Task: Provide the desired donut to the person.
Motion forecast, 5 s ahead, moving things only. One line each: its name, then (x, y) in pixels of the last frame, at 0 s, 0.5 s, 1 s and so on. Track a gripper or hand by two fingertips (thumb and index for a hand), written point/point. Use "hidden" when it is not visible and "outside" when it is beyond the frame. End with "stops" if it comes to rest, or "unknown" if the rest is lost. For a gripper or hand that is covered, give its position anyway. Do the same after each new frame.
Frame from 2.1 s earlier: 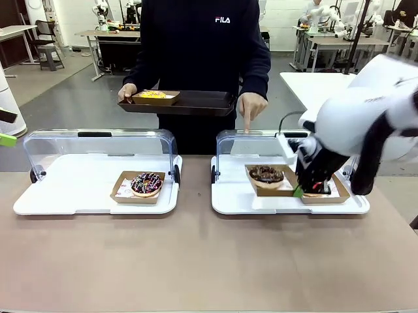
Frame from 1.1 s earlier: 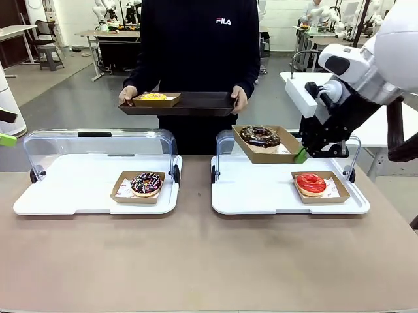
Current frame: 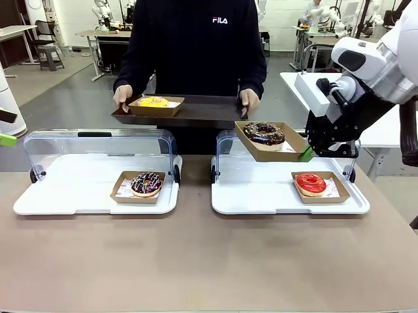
chocolate donut in cardboard box: (271, 141) (271, 141) (269, 138) (267, 136) (212, 110) (210, 104) (217, 115) (219, 119) stops
dark serving tray: (181, 112) (182, 123) stops
yellow donut in cardboard box: (156, 106) (156, 119) stops
hand on the left: (123, 102)/(119, 108) (120, 115)/(117, 122) (120, 116)/(119, 123) (120, 117)/(120, 125) stops
hand on the right: (245, 104)/(246, 115) (251, 115)/(256, 123) (251, 115)/(256, 123) stops
robot's right gripper: (302, 159)/(303, 159) (302, 159)/(303, 159) (302, 159)/(303, 159) (301, 157)/(302, 158) (231, 122)/(231, 123) (226, 116)/(225, 116) (234, 125)/(234, 126) (235, 117)/(236, 133) (235, 111)/(236, 131) stops

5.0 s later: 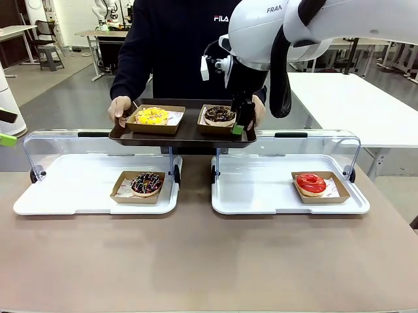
chocolate donut in cardboard box: (219, 119) (226, 107) (237, 94) (266, 83) (295, 73) (321, 85) (346, 104) hidden hidden (344, 107) (342, 106)
dark serving tray: (183, 123) (193, 111) (210, 100) (252, 92) (295, 84) (324, 96) (350, 114) stops
yellow donut in cardboard box: (155, 119) (169, 108) (189, 97) (241, 91) (292, 84) hidden hidden hidden hidden (363, 121) (362, 121)
hand on the left: (120, 116)/(122, 125) (135, 106)/(136, 115) (160, 98)/(160, 106) (226, 97)/(223, 103) (291, 96)/(286, 100) (336, 107)/(330, 113) (375, 121)/(370, 129) (376, 122)/(371, 129) (376, 121)/(371, 129) (365, 126)/(363, 132) (361, 127)/(359, 133)
hand on the right: (252, 114)/(255, 126) (250, 101)/(253, 110) (253, 89)/(255, 95) (275, 78)/(274, 84) (296, 67)/(294, 72) outside outside outside outside outside outside
robot's right gripper: (235, 112)/(236, 132) (235, 112)/(236, 132) (268, 93)/(270, 113) (334, 105)/(341, 128) (342, 117)/(345, 139) (345, 119)/(348, 141) stops

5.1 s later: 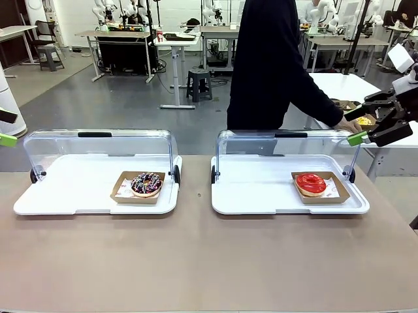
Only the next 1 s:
hand on the left: (360, 127)/(358, 133) (347, 127)/(344, 132) outside

